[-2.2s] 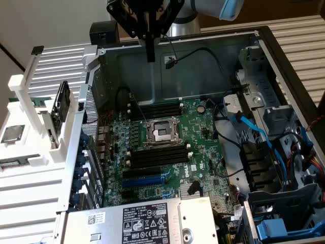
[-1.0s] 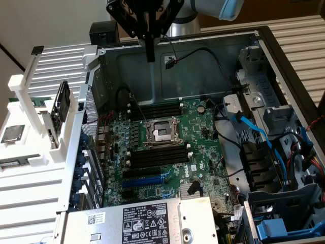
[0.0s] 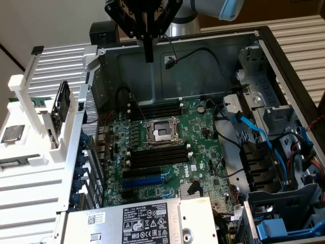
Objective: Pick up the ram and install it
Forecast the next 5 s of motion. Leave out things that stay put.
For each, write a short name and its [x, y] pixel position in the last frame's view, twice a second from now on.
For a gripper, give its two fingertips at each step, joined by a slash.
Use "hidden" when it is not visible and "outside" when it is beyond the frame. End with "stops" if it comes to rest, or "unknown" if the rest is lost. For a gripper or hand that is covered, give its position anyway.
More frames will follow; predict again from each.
black robot gripper: [148, 63]/[152, 62] [139, 63]/[143, 63] [129, 64]/[134, 64] [119, 65]/[123, 64] [107, 65]/[111, 64] [95, 65]/[100, 65] [83, 65]/[87, 65] [71, 66]/[75, 65] [58, 66]/[62, 66] [46, 67]/[50, 66] [34, 67]/[39, 67]

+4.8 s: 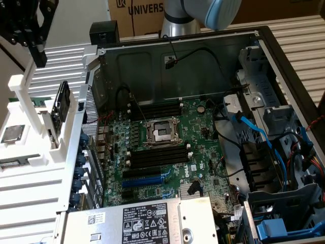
black robot gripper: [39, 67]/[43, 67] [27, 68]/[32, 67] [15, 68]/[19, 68] [3, 69]/[7, 68] outside outside outside outside outside outside outside

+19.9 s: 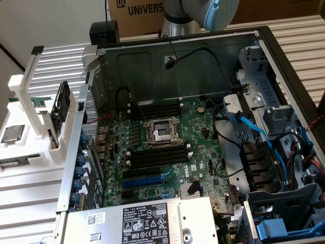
black robot gripper: outside [0, 133]/[2, 128] [1, 135]/[3, 129] [2, 137]/[4, 132] [1, 142]/[3, 136] [2, 146]/[4, 141] [5, 150]/[7, 144] [11, 154]/[13, 148] [14, 155]/[16, 149] stops

